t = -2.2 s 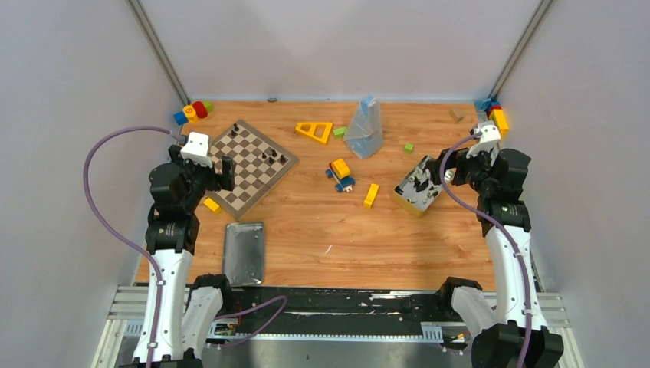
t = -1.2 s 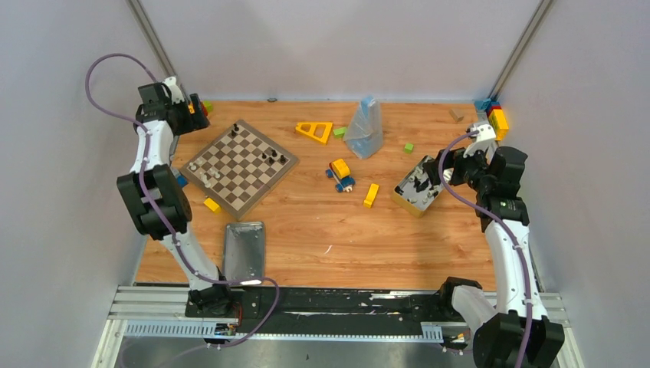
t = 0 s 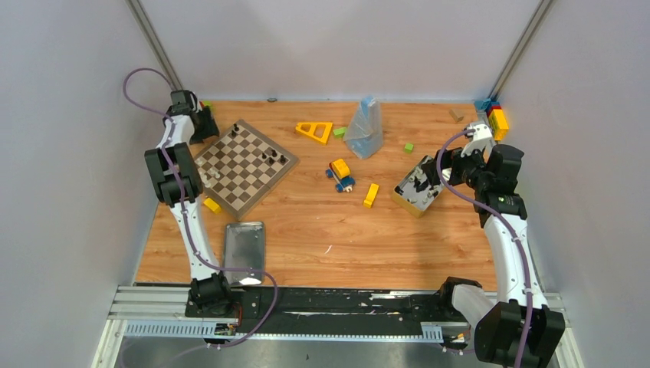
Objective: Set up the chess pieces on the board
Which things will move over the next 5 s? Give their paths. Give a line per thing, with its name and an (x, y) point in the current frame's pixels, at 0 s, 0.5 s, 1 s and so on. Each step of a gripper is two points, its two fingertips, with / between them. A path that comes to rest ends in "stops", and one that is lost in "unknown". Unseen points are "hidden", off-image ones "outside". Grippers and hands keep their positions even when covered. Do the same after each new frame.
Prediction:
wooden chessboard: (240, 168) (267, 174) (295, 181) (305, 184) stops
silver tin lid: (244, 253) (252, 254) (259, 256) (261, 256) (261, 256) (261, 256) (261, 256) (261, 256) (252, 251) (228, 235) (216, 228)
yellow and blue toy car: (340, 175) (353, 174) (365, 173) (372, 175) (375, 176) (386, 171) (401, 155) (403, 151) (402, 151) hidden hidden
long yellow brick: (371, 195) (372, 195) (373, 195) (376, 195) (378, 195) (393, 191) stops
robot's left gripper: (205, 141)/(220, 135) (229, 140)/(243, 138) (260, 142)/(274, 145) (270, 143)/(286, 151) (236, 136)/(260, 144) (223, 145)/(249, 155) (226, 163)/(251, 176) (236, 223)/(250, 240) (246, 237)/(249, 241) (211, 219)/(211, 220) (198, 174)/(222, 181)
robot's right gripper: (422, 165)/(449, 158) (422, 166)/(449, 159) (421, 167)/(448, 159) (416, 170)/(441, 161) (371, 173)/(392, 161) (379, 170)/(386, 166) (399, 145)/(407, 142) (392, 143)/(411, 136) (393, 149)/(413, 141) (387, 158)/(406, 149) (372, 176)/(391, 165)

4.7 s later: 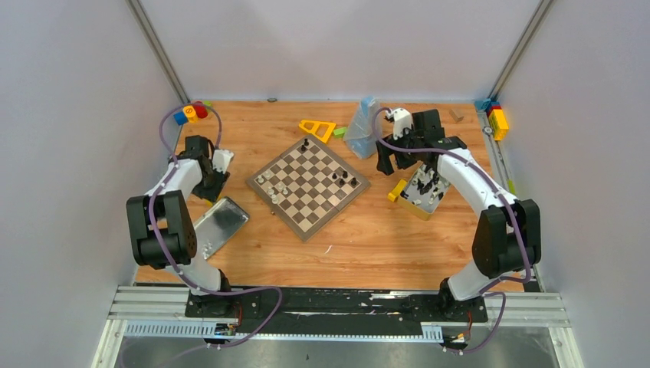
wooden chessboard: (308, 186) (308, 186) (308, 186) (309, 188) (312, 200) (317, 214) (322, 224) stops
robot's left gripper: (203, 197)/(214, 202) (206, 141)/(230, 146) (246, 145)/(261, 144) (268, 154)/(281, 155) (284, 158)/(296, 162) (301, 163)/(311, 170) (321, 168)/(329, 175) (321, 167)/(334, 176) (243, 162)/(260, 168) (237, 193)/(251, 199) (254, 197)/(265, 204)
robot's right gripper: (379, 167)/(398, 157) (371, 176)/(388, 168) (376, 172)/(382, 169) (366, 180)/(369, 179) (367, 209)/(370, 207) (369, 216)/(372, 213) (384, 199)/(388, 196) (378, 193)/(387, 187) (374, 193)/(383, 186) stops

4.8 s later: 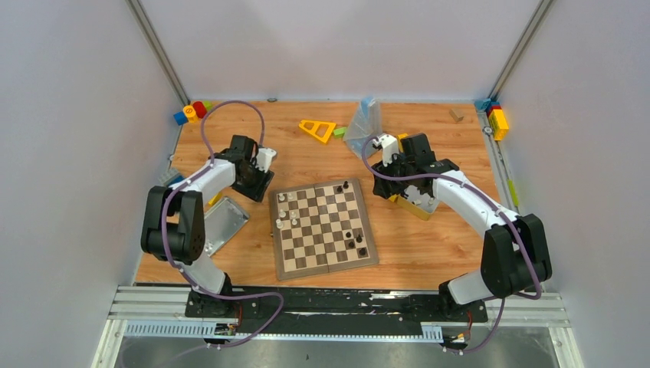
black chess piece: hidden hidden hidden hidden hidden (431, 176) (431, 176) (433, 174) (391, 181) (370, 207) (361, 209)
robot's left gripper: (249, 193)/(261, 200) (261, 194)/(272, 201) (270, 184)/(283, 192) (236, 168)/(256, 177) (236, 161)/(258, 173) (240, 166)/(261, 178) (240, 166)/(261, 178) (239, 166)/(260, 178) (234, 165)/(256, 177) (222, 162)/(249, 175) (222, 162)/(248, 175)
robot's right gripper: (374, 192)/(383, 186) (367, 187)/(375, 181) (365, 186)/(373, 180) (390, 176)/(402, 169) (416, 180)/(426, 178) (428, 180)/(436, 178) (429, 180)/(433, 180) (431, 177)/(432, 177) (396, 171)/(397, 170) (366, 204)/(367, 203) (360, 207)/(360, 206)

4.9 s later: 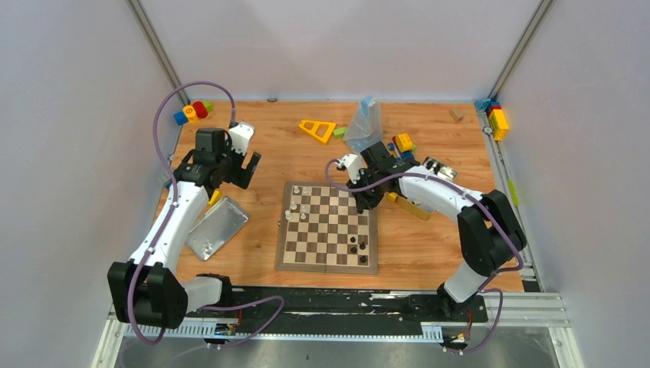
black chess pawn: hidden hidden hidden hidden (435, 187) (435, 187) (435, 187) (435, 187) (435, 185) (404, 182) (362, 218)
robot's right gripper: (359, 207)/(360, 206) (362, 206)/(362, 205) (361, 207)/(362, 206) (360, 209)/(369, 198) (406, 176)/(420, 170) (431, 187)/(439, 185) (433, 188)/(439, 187) (434, 188)/(438, 187) (435, 184)/(437, 184) (401, 179)/(403, 178) (360, 219)/(360, 217)

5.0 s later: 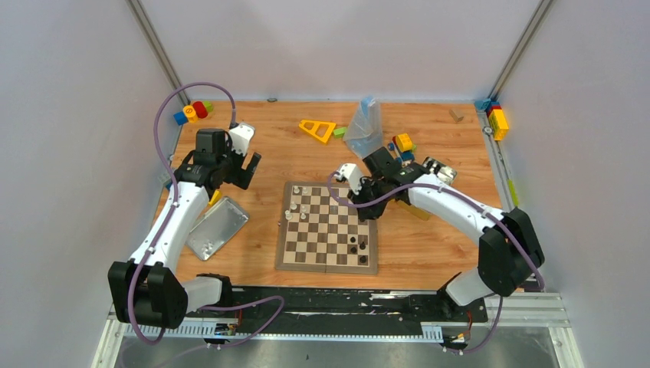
black chess pawn: (362, 219) (354, 229) stops
robot's right gripper: (361, 217)/(362, 216) (353, 229)/(353, 228) (350, 228)/(351, 226) (350, 228)/(351, 226) (350, 230)/(351, 227) (350, 227)/(356, 212) (402, 178)/(415, 171) (431, 179)/(441, 179) (433, 175)/(443, 174) (433, 179)/(440, 179) (438, 173)/(439, 173)

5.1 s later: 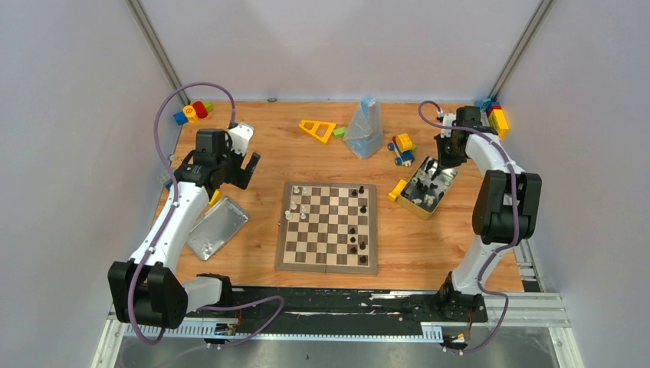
black chess piece: (420, 185) (420, 185) (420, 185) (420, 185) (420, 185) (420, 185) (420, 185) (420, 185) (420, 185) (417, 182) (396, 178)
robot's left gripper: (220, 162)/(247, 175) (220, 162)/(247, 175) (220, 162)/(247, 175) (220, 162)/(247, 175) (221, 163)/(247, 176) (221, 163)/(248, 176) (232, 164)/(257, 178) (232, 164)/(257, 178) (231, 165)/(256, 178) (232, 166)/(256, 179) (275, 161)/(292, 178)
robot's right gripper: (439, 168)/(440, 168) (432, 179)/(440, 178) (423, 187)/(430, 186) (417, 186)/(425, 184) (418, 186)/(422, 185) (425, 176)/(426, 175) (420, 186)/(426, 184) (416, 186)/(423, 182) (417, 185)/(420, 183) (420, 182)/(421, 181) (380, 186)/(381, 184)

